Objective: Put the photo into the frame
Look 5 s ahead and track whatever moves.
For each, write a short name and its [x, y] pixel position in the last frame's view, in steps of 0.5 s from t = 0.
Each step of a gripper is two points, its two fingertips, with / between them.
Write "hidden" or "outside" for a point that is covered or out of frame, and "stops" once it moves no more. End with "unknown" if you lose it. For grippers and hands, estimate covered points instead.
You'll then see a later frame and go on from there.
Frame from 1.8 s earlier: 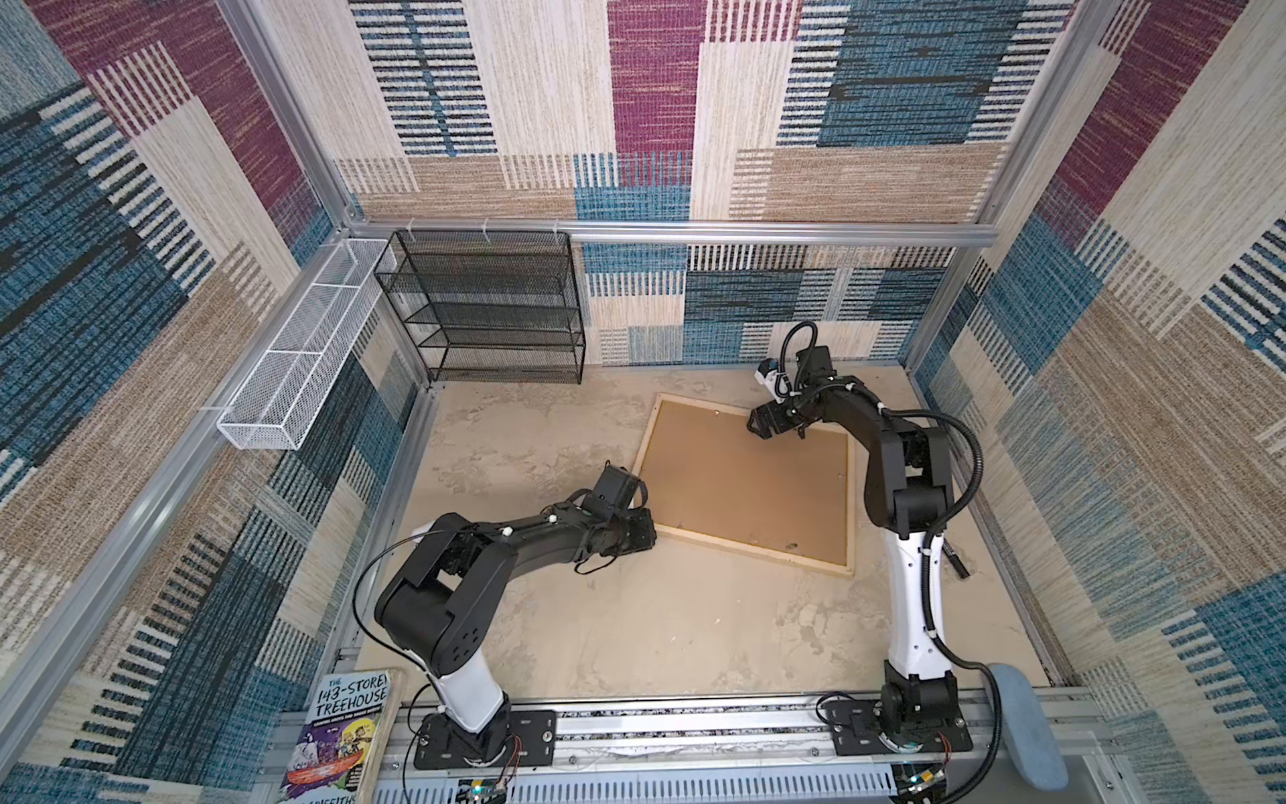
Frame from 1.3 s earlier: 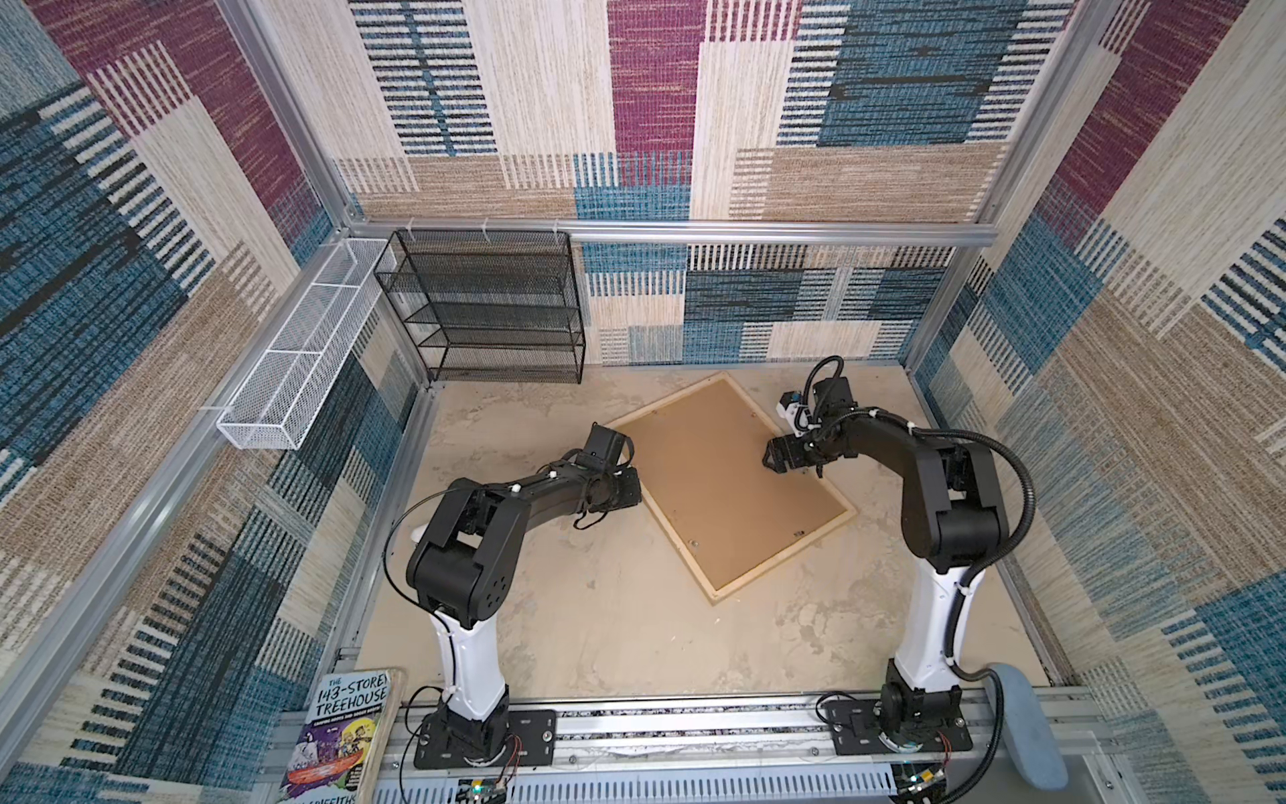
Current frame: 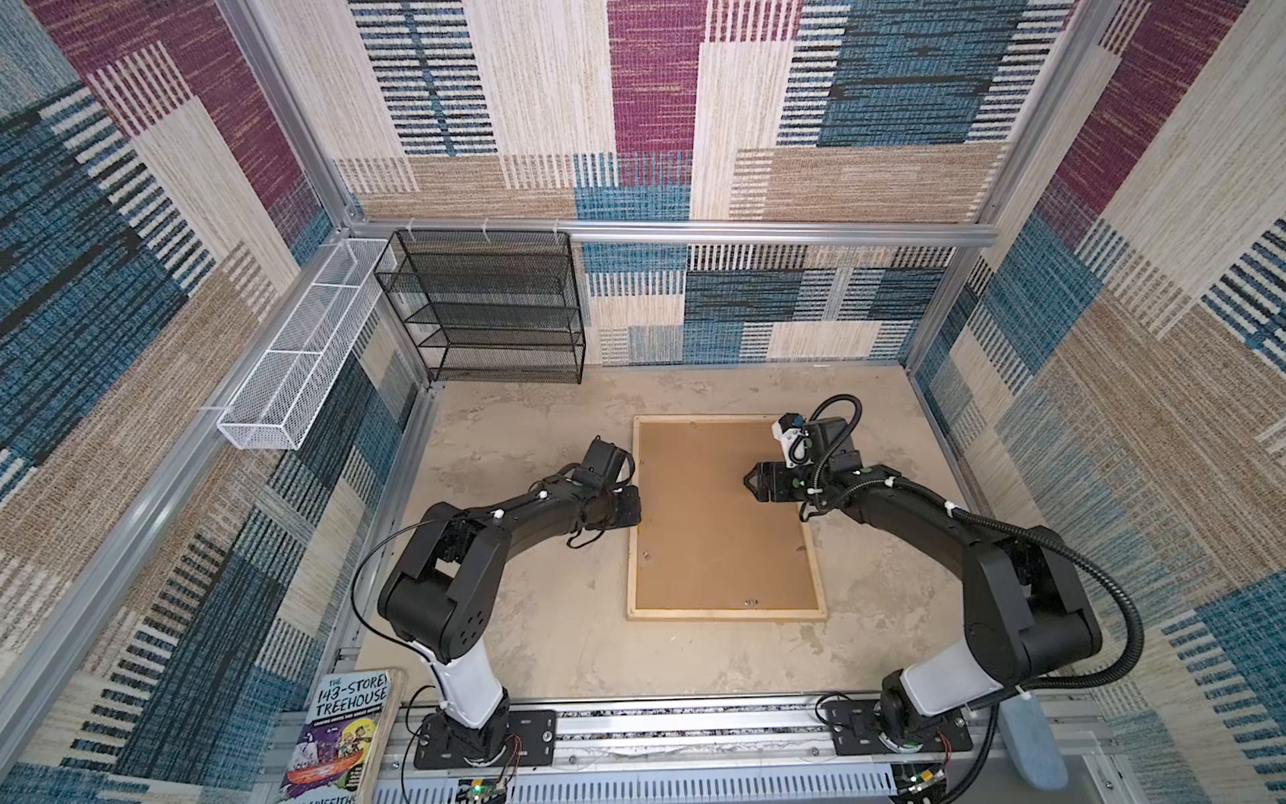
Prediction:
robot's right gripper: [745, 480]/[777, 479] [690, 478]/[704, 475] [652, 458]/[660, 456] [636, 459]/[646, 456] [632, 463]/[642, 462] [629, 463]/[638, 463] [635, 458]/[645, 459] [635, 464]/[645, 465] stops

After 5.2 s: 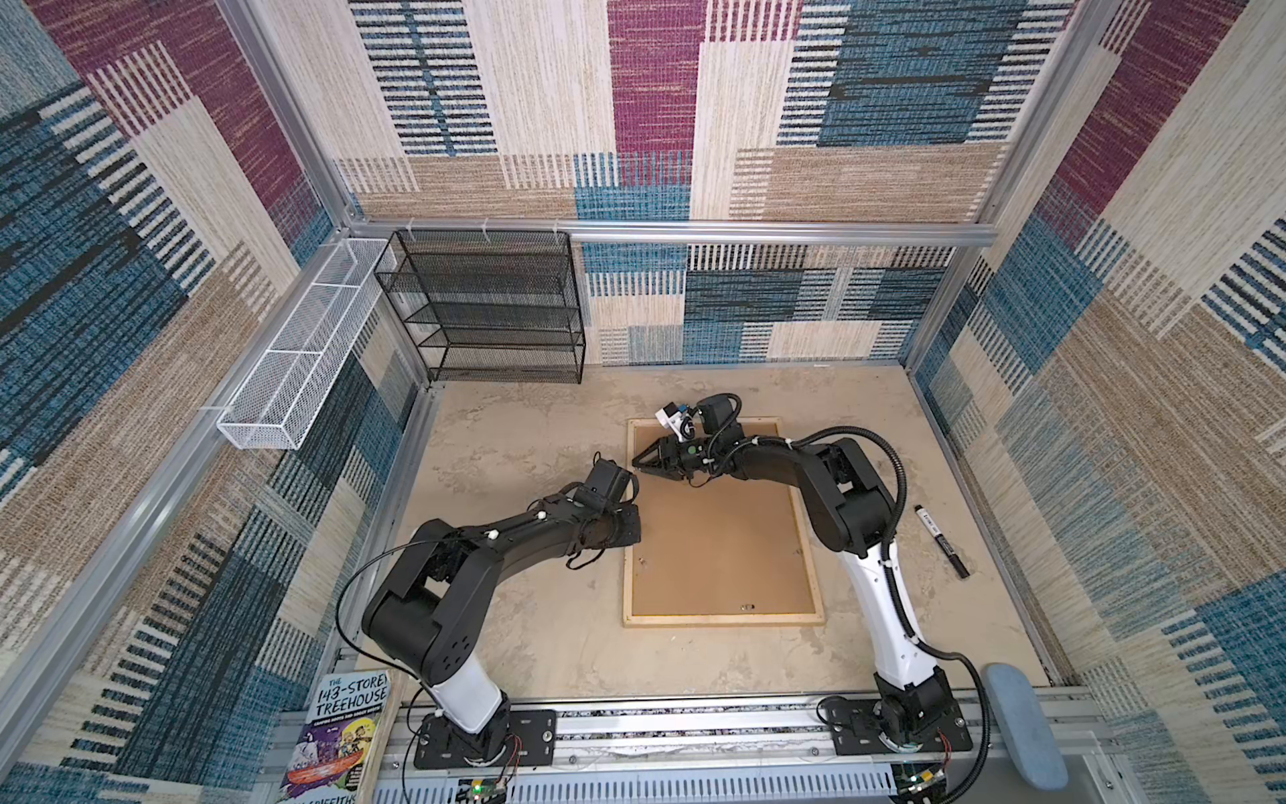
robot's left gripper: [628, 531]/[634, 530] [628, 531]/[635, 530] [628, 531]/[635, 530] [628, 531]/[635, 530] [628, 530]/[635, 529] [625, 520]/[639, 518] [611, 551]/[624, 550] [623, 575]/[632, 574] stops
robot's right gripper: [633, 464]/[642, 469] [631, 463]/[640, 469] [630, 463]/[638, 469] [628, 462]/[637, 468] [628, 461]/[637, 467] [646, 458]/[659, 463] [666, 507]/[678, 509] [655, 548]/[658, 549] [651, 562]/[651, 562] [639, 564]/[639, 564] [657, 565]/[667, 560]

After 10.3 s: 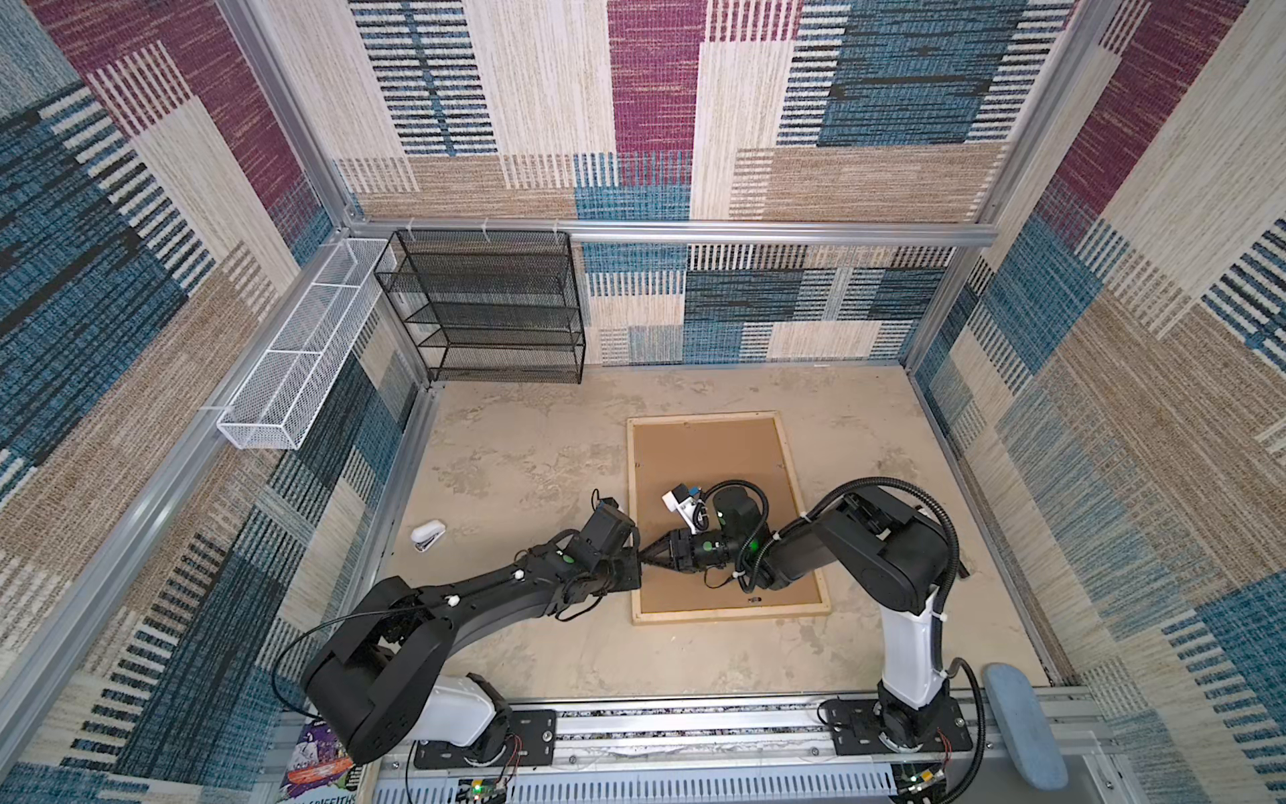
wooden picture frame: [717, 513] [717, 513] [717, 513] [717, 512] [716, 510] [717, 508] [717, 507] [724, 505] [738, 499] stops
robot's left gripper: [629, 569]/[636, 569] [631, 569]/[638, 568] [631, 569]/[637, 568] [631, 569]/[638, 568] [630, 568]/[636, 568] [627, 566]/[635, 565] [629, 569]/[638, 568] [631, 568]/[640, 567] [641, 530]/[648, 530] [630, 510]/[646, 511] [629, 579]/[645, 580]
robot's right gripper: [642, 559]/[650, 561] [643, 557]/[650, 560] [641, 556]/[648, 560] [637, 555]/[644, 560] [634, 553]/[642, 558] [631, 550]/[639, 555] [636, 539]/[648, 545] [648, 504]/[665, 509] [730, 453]/[751, 461] [757, 418]/[795, 422] [765, 408]/[803, 404]

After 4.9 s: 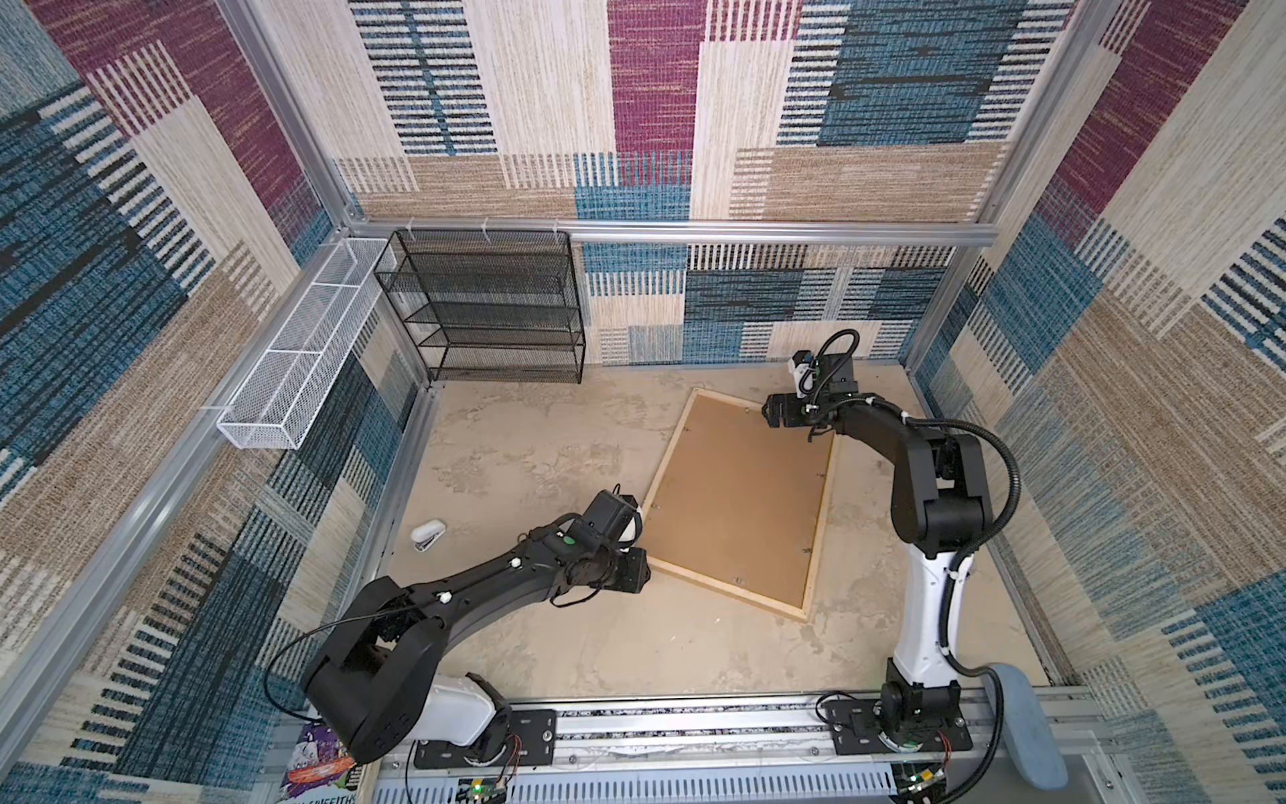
wooden picture frame: [742, 492] [735, 485] [729, 477] [722, 472] [718, 481] [724, 482] [729, 492] stops
robot's left gripper: [632, 573]/[648, 574] [643, 576]/[658, 575] [637, 553]/[650, 550] [612, 512]/[624, 509] [602, 524]/[616, 521] [624, 547]/[633, 545] stops
robot's right gripper: [765, 409]/[803, 407] [765, 412]/[798, 403] [791, 428]/[821, 422] [796, 462]/[828, 461] [801, 461]/[834, 467] [740, 464]/[762, 464] [664, 510]/[677, 510] [631, 514]/[644, 517] stops

